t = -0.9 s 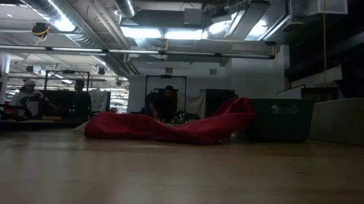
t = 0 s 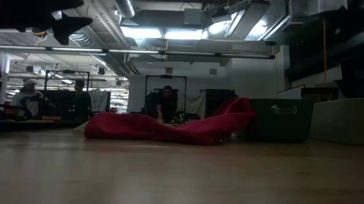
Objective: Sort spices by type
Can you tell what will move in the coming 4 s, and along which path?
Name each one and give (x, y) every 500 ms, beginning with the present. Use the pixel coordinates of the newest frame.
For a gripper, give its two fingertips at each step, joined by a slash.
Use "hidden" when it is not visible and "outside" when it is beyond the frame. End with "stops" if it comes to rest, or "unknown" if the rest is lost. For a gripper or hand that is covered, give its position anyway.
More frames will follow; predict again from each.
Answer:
robot's left gripper: (92, 19)/(84, 3) (99, 38)/(95, 27) (100, 45)/(97, 35) (100, 52)/(97, 43) (100, 56)/(97, 48) stops
robot's right gripper: outside/(327, 14) outside/(319, 28) (311, 26)/(289, 51) (314, 36)/(291, 57) (305, 55)/(286, 71) (305, 58)/(285, 69) (304, 52)/(285, 63) (306, 45)/(287, 57) (306, 44)/(287, 57)

